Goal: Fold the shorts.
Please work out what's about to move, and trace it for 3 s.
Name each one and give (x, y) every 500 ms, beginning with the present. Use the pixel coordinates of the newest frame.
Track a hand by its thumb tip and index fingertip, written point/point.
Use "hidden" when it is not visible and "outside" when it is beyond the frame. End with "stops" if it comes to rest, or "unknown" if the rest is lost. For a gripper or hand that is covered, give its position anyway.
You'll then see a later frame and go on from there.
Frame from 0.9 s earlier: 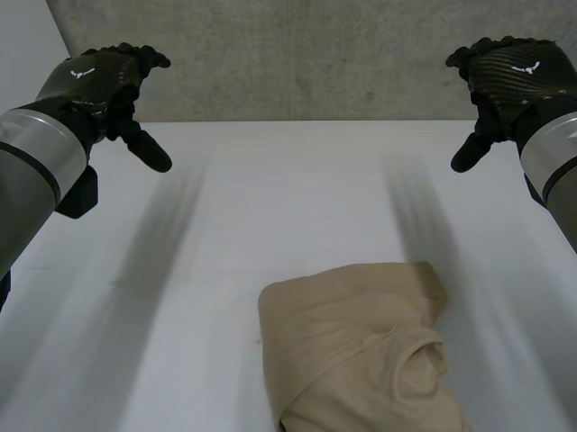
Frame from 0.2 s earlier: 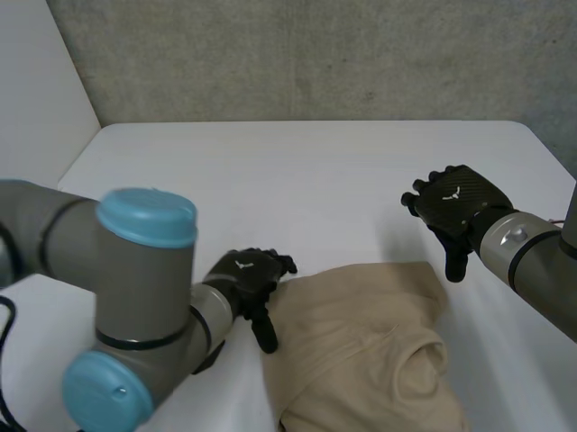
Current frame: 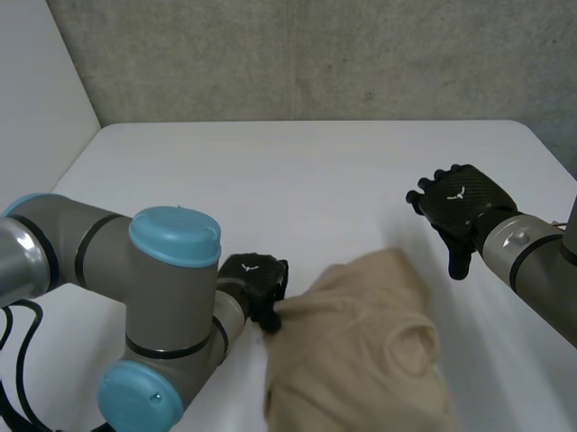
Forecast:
tan shorts: (356, 351) (115, 104) (334, 239) (334, 236) (326, 230) (383, 185) (395, 203)
left robot hand: (273, 328)/(280, 303) outside (390, 299)/(404, 277) (261, 203)/(294, 121) (207, 281)/(225, 214) (221, 239)/(231, 161) (265, 221)/(274, 189)
right robot hand: (457, 275)/(408, 199) (457, 262)/(410, 184) (463, 251)/(418, 172) (448, 246)/(414, 163) (383, 255)/(361, 212) (374, 135)/(345, 92) (389, 139)/(362, 93)

